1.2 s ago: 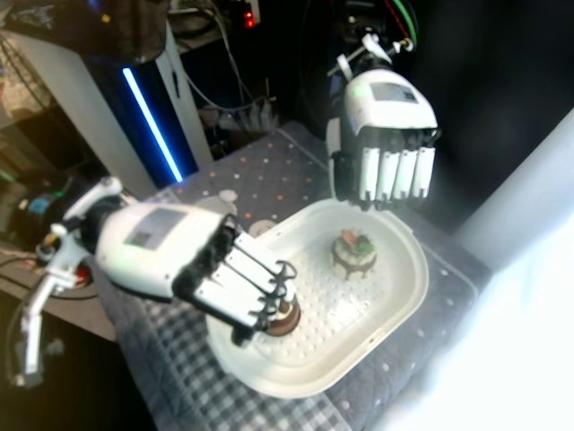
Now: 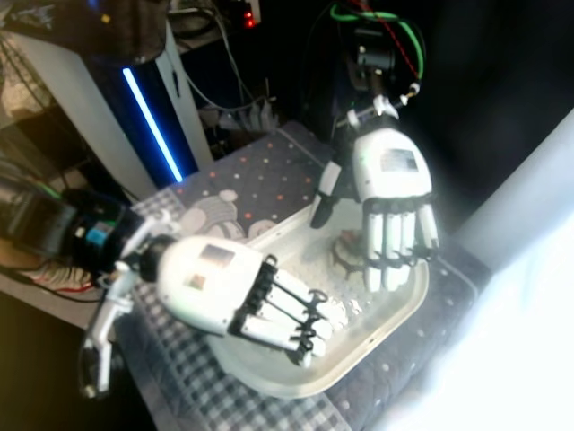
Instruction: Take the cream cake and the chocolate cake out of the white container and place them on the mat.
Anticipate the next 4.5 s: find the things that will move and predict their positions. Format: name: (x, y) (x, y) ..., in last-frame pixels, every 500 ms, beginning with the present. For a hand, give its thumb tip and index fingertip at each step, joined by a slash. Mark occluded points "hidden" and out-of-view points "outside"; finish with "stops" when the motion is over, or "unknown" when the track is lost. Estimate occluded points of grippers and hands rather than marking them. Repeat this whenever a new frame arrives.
cream cake with fruit topping: (353, 254) (353, 254) (355, 255) (357, 239) (347, 211) (319, 173) (289, 157) (275, 159) (285, 166) (286, 164)
brown chocolate cake: hidden hidden hidden hidden hidden (200, 222) (194, 217) (187, 213) (193, 211) (203, 208)
left robot hand: (271, 280)/(335, 317) (272, 294)/(319, 321) (270, 302)/(301, 317) (264, 292)/(294, 301) (244, 266)/(276, 272) (203, 222)/(237, 230) (181, 201)/(214, 211) (175, 198)/(206, 208) (180, 189)/(220, 202) (183, 180)/(224, 206)
right robot hand: (316, 225)/(373, 289) (318, 233)/(368, 293) (332, 242)/(360, 290) (337, 238)/(360, 268) (327, 218)/(346, 235) (300, 178)/(310, 190) (270, 158)/(278, 171) (255, 159)/(268, 175) (238, 151)/(270, 192) (242, 147)/(280, 192)

